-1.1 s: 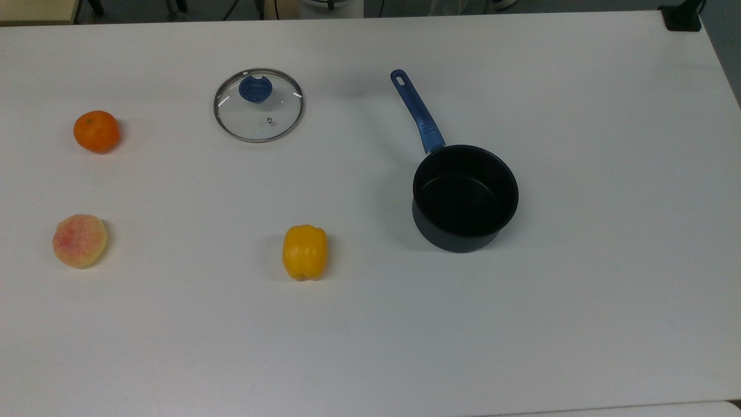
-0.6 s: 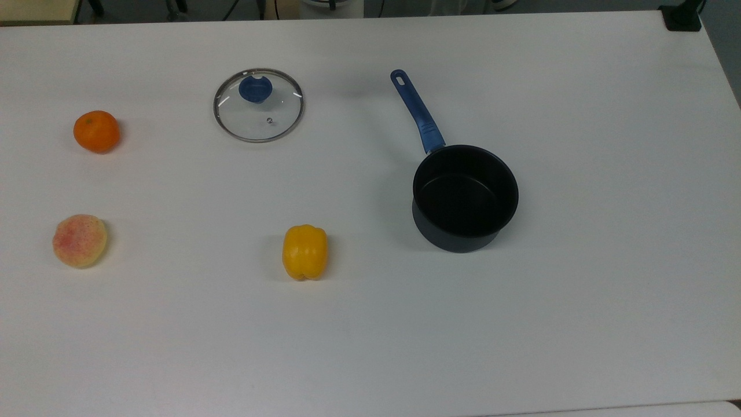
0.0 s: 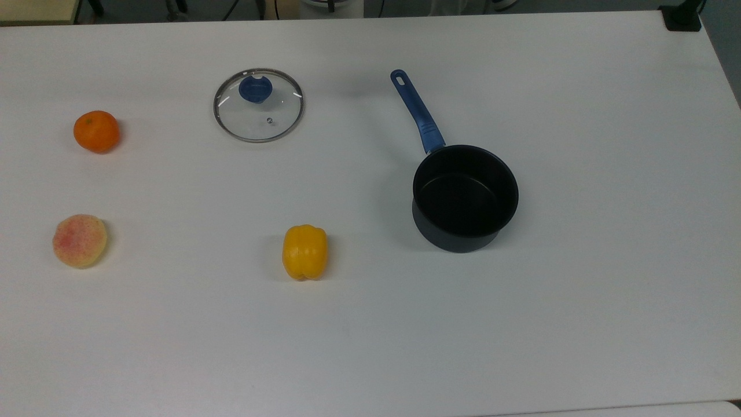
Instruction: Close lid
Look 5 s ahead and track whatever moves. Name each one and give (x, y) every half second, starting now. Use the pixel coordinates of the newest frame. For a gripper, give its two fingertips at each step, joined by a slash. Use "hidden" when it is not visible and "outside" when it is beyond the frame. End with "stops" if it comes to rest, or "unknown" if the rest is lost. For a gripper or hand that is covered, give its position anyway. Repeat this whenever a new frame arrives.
glass lid with blue knob: (258, 105) (258, 105) (258, 105) (258, 105) (258, 105) (257, 105) (255, 103) (253, 94) (250, 82) (307, 84) (395, 142)
black robot gripper: outside (256, 28)/(319, 26) (228, 43)/(284, 39) (216, 72)/(270, 70) (222, 89)/(274, 89) (228, 95)/(276, 96) (233, 93)/(271, 96) (234, 83)/(264, 86) (230, 71)/(262, 74) (291, 74)/(321, 73) (382, 137)/(411, 131)

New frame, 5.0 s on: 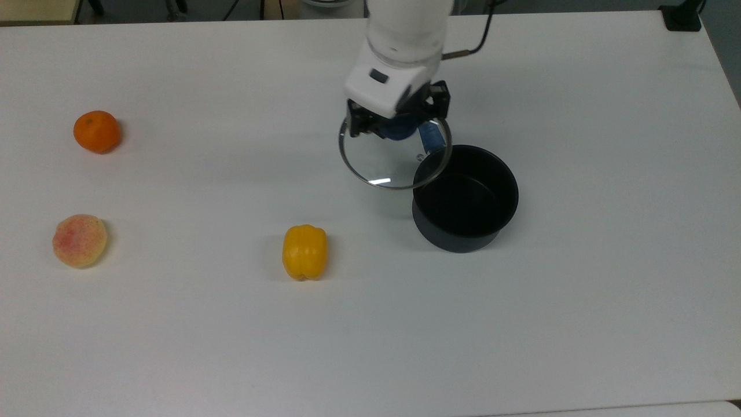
glass lid with blue knob: (396, 144) (449, 173) (467, 187) stops
black robot gripper: (383, 138)/(412, 132) (440, 166)/(469, 160) (459, 179)/(488, 175) (460, 183)/(489, 178) (459, 183)/(488, 178) (458, 183)/(487, 178) (458, 182)/(489, 177) (444, 183)/(499, 174) (420, 127)/(482, 114) outside outside

